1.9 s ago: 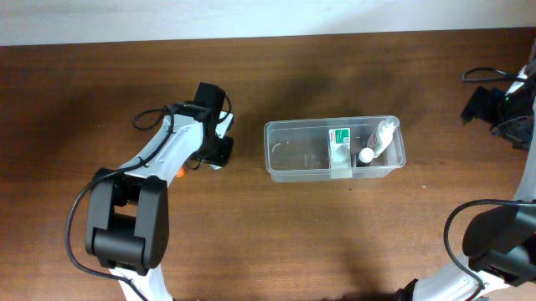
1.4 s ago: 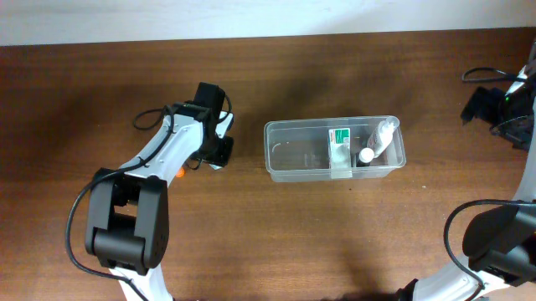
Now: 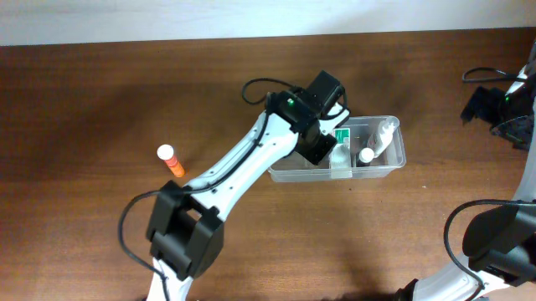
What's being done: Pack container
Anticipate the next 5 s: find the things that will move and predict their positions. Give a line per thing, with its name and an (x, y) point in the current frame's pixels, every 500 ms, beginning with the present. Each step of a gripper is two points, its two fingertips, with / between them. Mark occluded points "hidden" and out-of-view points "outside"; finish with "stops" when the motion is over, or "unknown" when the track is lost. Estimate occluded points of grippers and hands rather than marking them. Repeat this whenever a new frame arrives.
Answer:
robot's left gripper: (310, 145)/(322, 155) (305, 155)/(316, 164) (300, 155)/(317, 168) (293, 148)/(312, 161) (290, 137)/(319, 155) (253, 90)/(294, 106) (170, 96)/(216, 92) (139, 144)/(183, 131) (156, 170)/(196, 157) (159, 162)/(198, 151) (162, 165)/(193, 157)

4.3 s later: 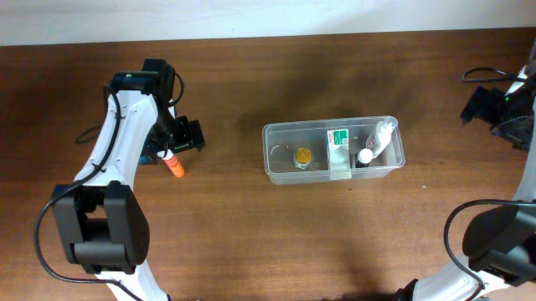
orange tube with white cap: (171, 161) (171, 161) (173, 161) (175, 161) (176, 159) (183, 146) (250, 120) hidden (282, 150) (282, 148) (281, 153)
robot's left gripper: (158, 163)/(198, 151) (159, 169)/(196, 158) (166, 163)/(188, 157) (171, 162)/(183, 158) (169, 159)/(181, 156) (177, 145)/(188, 143) (240, 119)/(252, 120) (285, 120)/(296, 124) (280, 132)/(294, 137) (281, 136)/(294, 141) (282, 138)/(296, 143)

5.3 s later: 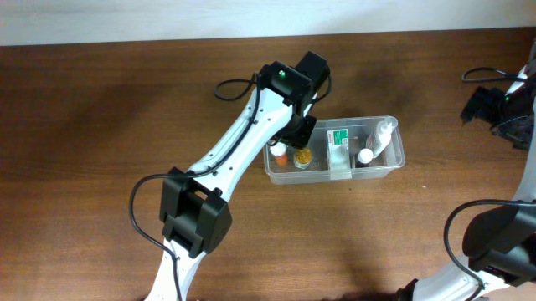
orange tube with white cap: (279, 154) (283, 164) (288, 165) (293, 166) stops
robot's left gripper: (281, 138)/(297, 144) (265, 126)/(282, 130) (224, 101)/(266, 109) (171, 83)/(221, 81) (143, 133)/(199, 129) (107, 206)/(167, 200) (117, 168)/(176, 173) (118, 188)/(168, 186) (118, 186)/(169, 185) (120, 184)/(170, 182) (132, 192)/(178, 192)

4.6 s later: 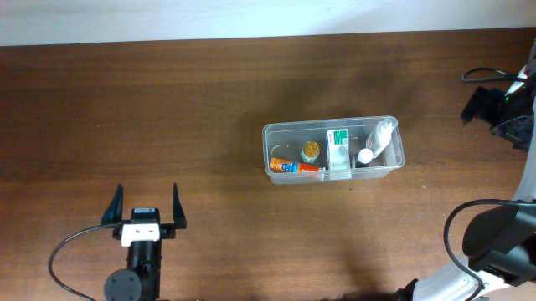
robot's left gripper: (123, 185)/(172, 184) (132, 192)/(178, 192) stops
robot's right gripper: (466, 121)/(509, 143) (466, 121)/(509, 143) (466, 121)/(509, 143) (466, 121)/(509, 143) (466, 87)/(513, 110) (416, 143)/(466, 155) (409, 183)/(454, 192) (396, 173)/(439, 178) (381, 178)/(425, 176) (375, 182)/(418, 180) (375, 182)/(418, 180)

